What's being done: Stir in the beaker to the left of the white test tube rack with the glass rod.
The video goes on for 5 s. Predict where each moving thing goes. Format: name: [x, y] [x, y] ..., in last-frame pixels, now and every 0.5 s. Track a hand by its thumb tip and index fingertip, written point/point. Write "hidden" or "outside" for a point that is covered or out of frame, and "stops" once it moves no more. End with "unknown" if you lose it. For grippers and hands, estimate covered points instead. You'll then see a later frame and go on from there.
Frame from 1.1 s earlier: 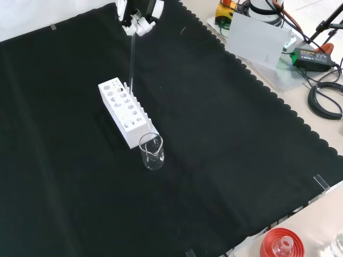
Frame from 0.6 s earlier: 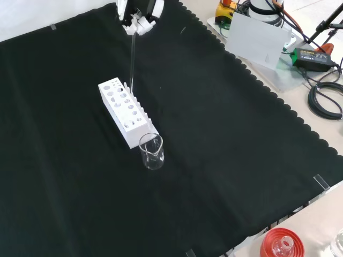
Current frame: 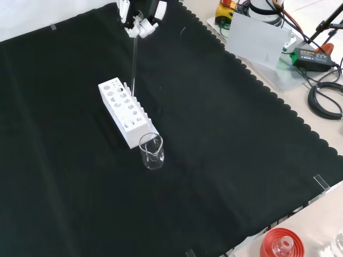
glass rod: [135, 56] [139, 65] [146, 75] [150, 84] [153, 91] [154, 98] [152, 106] [149, 113] [147, 121] stops
white five-fingered robot hand: [140, 33]/[133, 35] [146, 42]/[139, 44] [152, 51]/[146, 54] [157, 60]/[150, 63] [160, 67]/[153, 71] [161, 75]/[154, 79] [157, 82]/[151, 86] [153, 90]/[147, 94] [150, 97]/[144, 102] stops

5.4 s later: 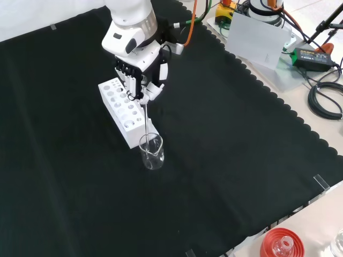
glass rod: [146, 122] [154, 127] [161, 132] [154, 133] [148, 134] [147, 131] [148, 127] [151, 123] [156, 129] stops
white five-fingered robot hand: [150, 97]/[144, 102] [158, 104]/[153, 109] [166, 111]/[162, 116] [159, 111]/[155, 116] [151, 112]/[147, 117] [151, 108]/[146, 113] [152, 103]/[146, 108] [155, 99]/[150, 103] [160, 106]/[155, 111] [162, 109]/[158, 114] [160, 108]/[155, 114]

